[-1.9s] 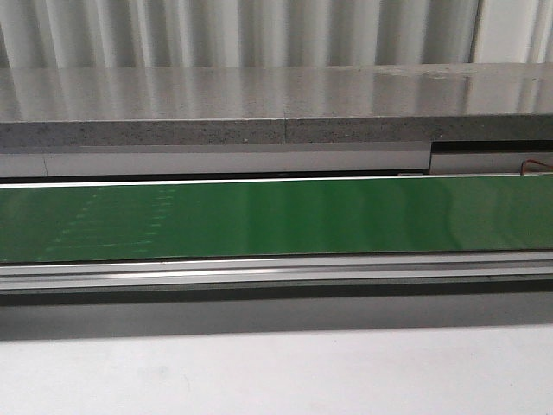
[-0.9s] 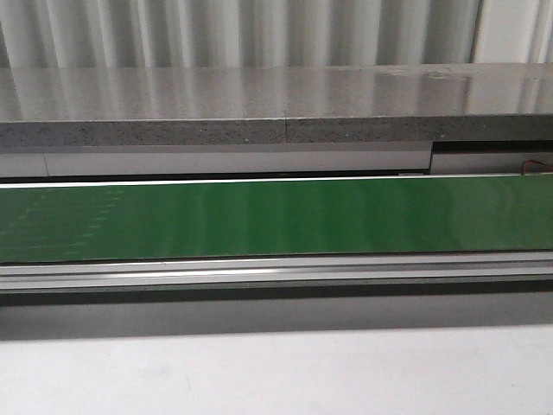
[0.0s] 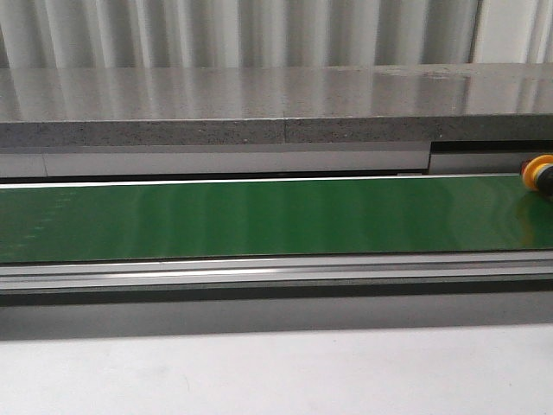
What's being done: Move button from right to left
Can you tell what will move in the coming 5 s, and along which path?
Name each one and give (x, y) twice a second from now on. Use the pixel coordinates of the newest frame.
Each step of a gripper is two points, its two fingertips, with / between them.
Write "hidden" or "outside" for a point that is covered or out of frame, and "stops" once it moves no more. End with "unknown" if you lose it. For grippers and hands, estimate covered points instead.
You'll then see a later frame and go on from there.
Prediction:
yellow-capped push button with blue base: (546, 182) (531, 188) (509, 191) (482, 192) (452, 193) (423, 194) (395, 194) (368, 194) (337, 196) (306, 196) (277, 194)
robot's left gripper: outside outside outside outside outside outside outside outside (154, 156)/(213, 130) (254, 192)/(317, 165) (260, 230)/(324, 213)

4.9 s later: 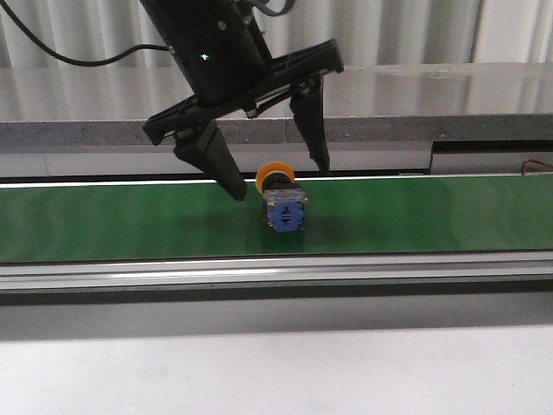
yellow-capped push button with blue base: (281, 197) (257, 176) (233, 156) (110, 133) hidden hidden hidden hidden hidden hidden hidden
robot's left gripper: (262, 223)/(326, 205) (256, 242)/(294, 235) (244, 207)/(277, 200) (115, 169)/(147, 163) outside outside outside outside outside outside outside

